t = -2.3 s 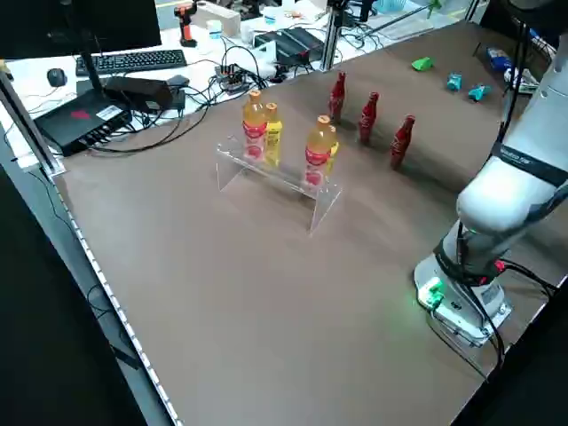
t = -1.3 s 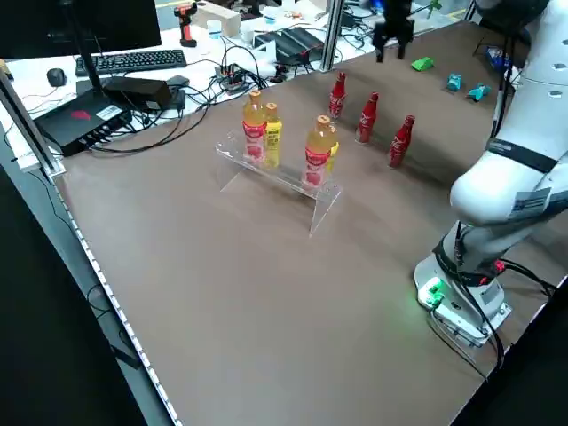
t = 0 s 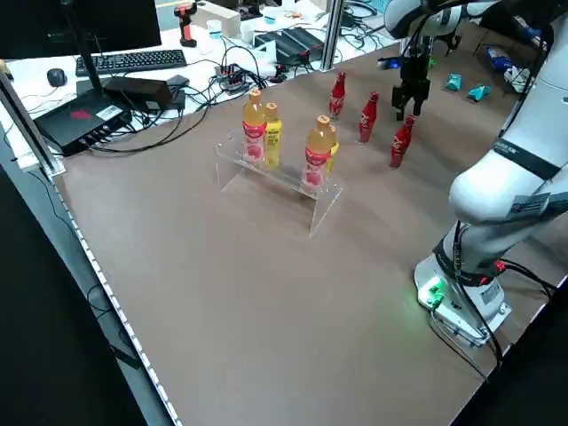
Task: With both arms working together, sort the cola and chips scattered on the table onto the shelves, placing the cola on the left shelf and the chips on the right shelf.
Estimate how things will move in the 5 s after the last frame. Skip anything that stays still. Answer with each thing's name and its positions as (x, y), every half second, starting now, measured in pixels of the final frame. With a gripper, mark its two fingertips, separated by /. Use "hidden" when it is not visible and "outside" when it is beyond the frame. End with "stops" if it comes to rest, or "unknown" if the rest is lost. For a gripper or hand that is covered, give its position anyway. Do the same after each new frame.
left gripper: (399, 120)/(416, 115) (381, 100)/(397, 95) (362, 80)/(377, 75) (348, 68)/(362, 63) (343, 72)/(356, 67) (338, 76)/(350, 72) (336, 81)/(347, 79) (337, 86)/(348, 85) (338, 84)/(347, 84) (339, 83)/(346, 83) (341, 74)/(349, 75)
right gripper: (430, 53)/(447, 55) (427, 55)/(442, 57) (425, 57)/(436, 60) (423, 58)/(432, 61) outside outside outside outside outside outside outside

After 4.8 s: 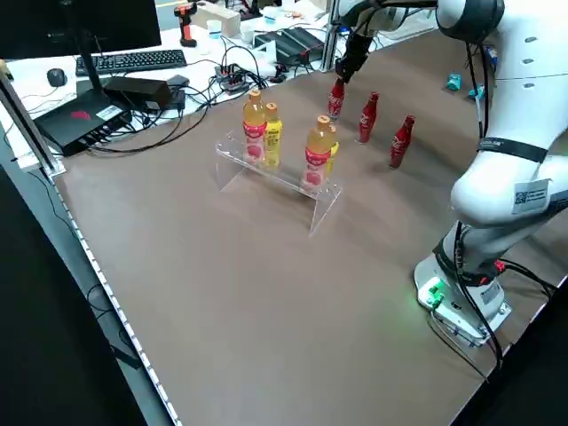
red cola bottle: (336, 98) (342, 85) (347, 72) (340, 73) (324, 85) (313, 106) (308, 131) (308, 146) (306, 148) stops
left gripper: (339, 82)/(346, 83) (343, 63)/(352, 63) (348, 44)/(358, 43) (339, 42)/(351, 42) (322, 52)/(335, 53) (310, 74)/(324, 74) (305, 100)/(319, 100) (306, 115)/(320, 115) (301, 113)/(325, 112) (300, 106)/(333, 104) (317, 78)/(352, 76)
right gripper: outside outside outside outside (464, 49)/(485, 50) (457, 62)/(477, 63) (449, 79)/(466, 80) (451, 79)/(461, 79) outside outside outside

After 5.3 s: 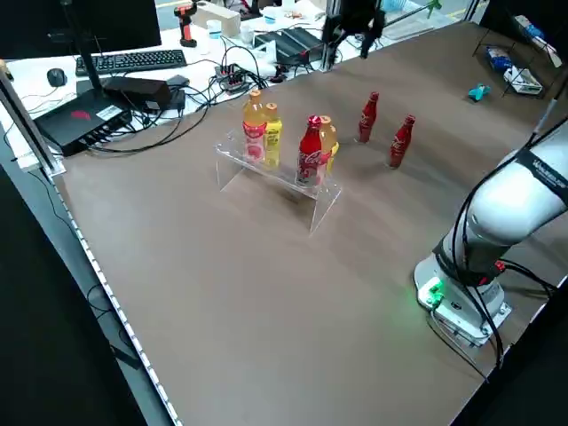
red cola bottle: (367, 118) (367, 118) (367, 118) (367, 118) (367, 119) (367, 119) (363, 112) (351, 102) (328, 101) (305, 100) (292, 107)
teal chips packet: (479, 92) (479, 92) (479, 92) (479, 92) (479, 92) (479, 92) (479, 92) (483, 82) (494, 53) (506, 23) hidden
left gripper: (328, 59)/(364, 58) (340, 73)/(369, 71) (352, 88)/(375, 85) (363, 100)/(379, 96) (366, 101)/(379, 99) (369, 102)/(379, 102) (368, 93)/(377, 94) (356, 81)/(365, 82) (330, 78)/(341, 79) (304, 76)/(317, 77) (290, 83)/(304, 83)
right gripper: outside outside outside outside outside (477, 60)/(497, 62) (475, 73)/(495, 74) (478, 79)/(495, 80) (490, 49)/(504, 50) (501, 19)/(514, 21) outside

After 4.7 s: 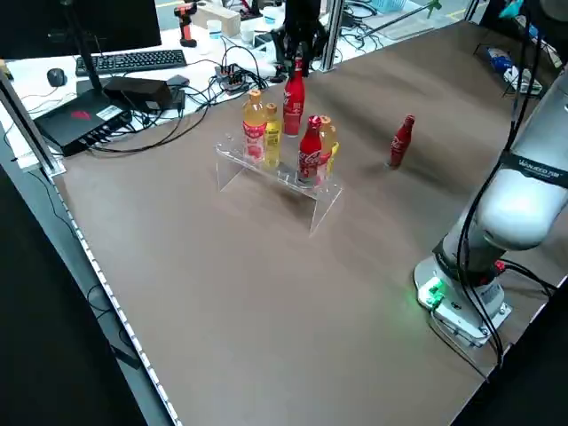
red cola bottle: (294, 99) (290, 114) (287, 128) (285, 138) stops
left gripper: (292, 75)/(305, 75) (288, 90)/(302, 90) (285, 105)/(299, 105) (282, 110)/(300, 110) (282, 94)/(312, 95) (301, 88)/(336, 88) (359, 103)/(386, 101) (393, 115)/(414, 112) (401, 123)/(417, 120) (405, 127)/(418, 125) (405, 126)/(417, 125)

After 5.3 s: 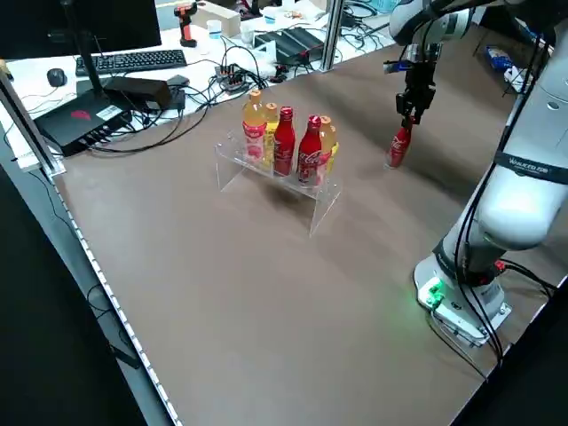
red cola bottle: (401, 143) (401, 143) (401, 143) (401, 143) (400, 144) (371, 115) (343, 89) (322, 79) (300, 73) (277, 68) (263, 75)
left gripper: (406, 126)/(416, 124) (403, 124)/(414, 122) (404, 124)/(414, 123) (405, 126)/(414, 124) (406, 127)/(414, 125) (377, 94)/(386, 93) (349, 63)/(360, 64) (328, 47)/(339, 49) (304, 39)/(317, 42) (281, 31)/(295, 35) (266, 38)/(280, 42)

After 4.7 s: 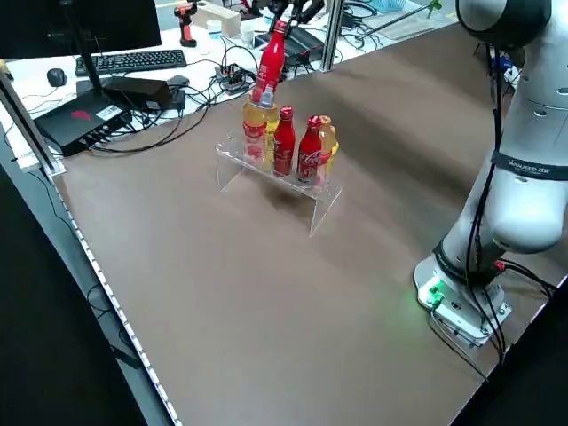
red cola bottle: (270, 67) (260, 79) (250, 91) (244, 103) (245, 114) (246, 119) (247, 124) (249, 126) stops
left gripper: (273, 28)/(288, 33) (262, 43)/(276, 47) (251, 58)/(265, 61) (244, 72)/(258, 75) (243, 82)/(258, 85) (243, 87)/(259, 90) (242, 92)/(260, 96) (262, 74)/(284, 82) (284, 53)/(312, 66) (306, 33)/(339, 50) (326, 29)/(356, 34)

